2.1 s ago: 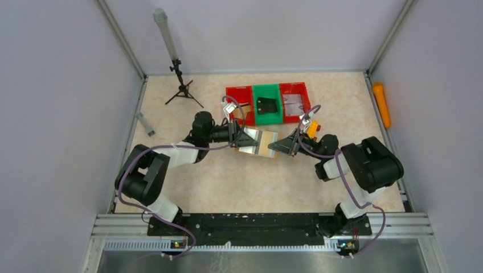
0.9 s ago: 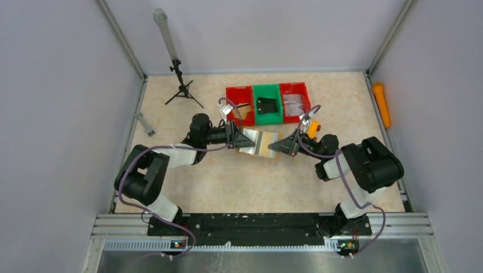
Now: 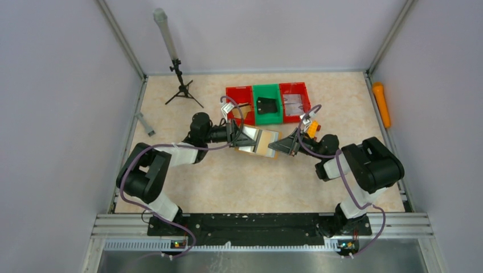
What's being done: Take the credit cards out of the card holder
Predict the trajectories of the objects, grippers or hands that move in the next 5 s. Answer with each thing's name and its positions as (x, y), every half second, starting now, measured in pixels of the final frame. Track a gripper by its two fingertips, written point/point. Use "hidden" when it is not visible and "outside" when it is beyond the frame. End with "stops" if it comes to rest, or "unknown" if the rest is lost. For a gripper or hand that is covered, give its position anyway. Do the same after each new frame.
tan card holder: (257, 142) (260, 140) (260, 141) (262, 140) (265, 138) (280, 132) (297, 122) (298, 124) (299, 126) (299, 127) (293, 130)
gold card with black stripe: (262, 142) (259, 140) (262, 141) (257, 138) (250, 134) (242, 124) (239, 104) hidden hidden hidden hidden
robot's left gripper: (256, 143)/(256, 143) (254, 141)/(254, 141) (255, 144)/(257, 144) (256, 144)/(256, 144) (246, 137)/(246, 137) (238, 128)/(238, 128) (236, 107)/(236, 107) (237, 103)/(237, 103) (239, 102)/(239, 102) (235, 103)/(236, 105) (235, 97)/(240, 111)
robot's right gripper: (270, 145)/(270, 145) (271, 144)/(271, 144) (271, 144)/(271, 144) (271, 144)/(271, 144) (276, 143)/(276, 143) (288, 138)/(288, 138) (307, 129)/(307, 129) (308, 134)/(308, 135) (307, 134)/(308, 134) (306, 134)/(307, 135) (303, 138)/(303, 138)

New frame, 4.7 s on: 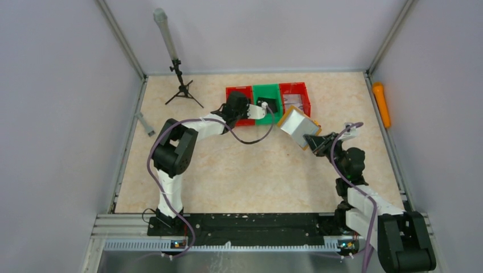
tan card holder: (299, 127) (287, 133) (273, 136) (268, 139) (267, 139) (265, 139) (266, 139) (270, 142) (264, 148) stops
robot's left gripper: (235, 101)/(237, 109) (229, 91)/(245, 107) (241, 129)/(258, 138) (253, 139)/(262, 144) (259, 143)/(259, 143) (259, 143)/(259, 143) (261, 144)/(261, 144) (264, 148)/(266, 150) (263, 145)/(270, 151) (260, 143)/(269, 147) (246, 140)/(257, 142)
robot's right gripper: (306, 135)/(306, 135) (296, 139)/(296, 139) (281, 141)/(282, 141) (275, 143)/(275, 143) (274, 142)/(275, 142) (274, 142)/(274, 142) (276, 141)/(277, 141) (275, 142)/(277, 142) (271, 145)/(271, 145) (272, 143)/(272, 143) (275, 142)/(275, 142)

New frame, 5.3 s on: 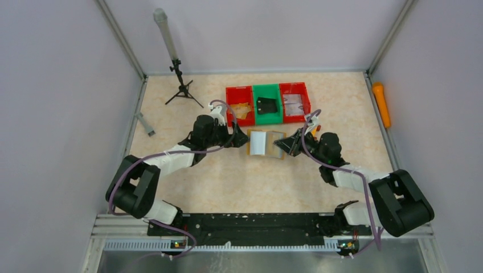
tan card holder: (266, 144) (264, 144) (263, 144) (262, 145) (262, 143) (261, 140) (265, 137) (269, 134) (268, 134) (264, 135) (263, 135)
robot's left gripper: (235, 138)/(250, 139) (242, 138)/(254, 139) (244, 137)/(253, 140) (257, 142)/(260, 143) (258, 140)/(258, 140) (253, 137)/(254, 138) (234, 131)/(247, 134) (251, 138)/(260, 143) (263, 143)/(268, 148) (260, 142)/(265, 144) (260, 139)/(263, 141)

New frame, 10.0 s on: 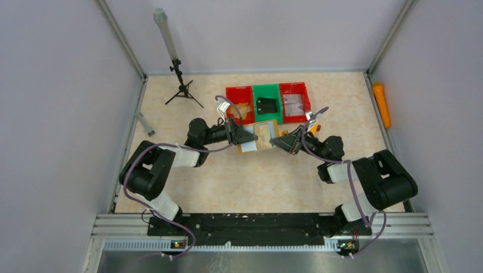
tan card holder: (258, 136) (259, 137) (260, 139) (264, 138) (267, 136) stops
robot's left gripper: (258, 137)/(258, 137) (258, 138)/(258, 138) (257, 138)/(257, 138) (246, 130)/(253, 133) (248, 142)/(255, 142) (254, 142)/(254, 142) stops
robot's right gripper: (271, 140)/(271, 140) (273, 141)/(273, 140) (274, 140)/(274, 140) (279, 139)/(279, 139) (281, 138)/(281, 138) (280, 139)/(280, 139) stops

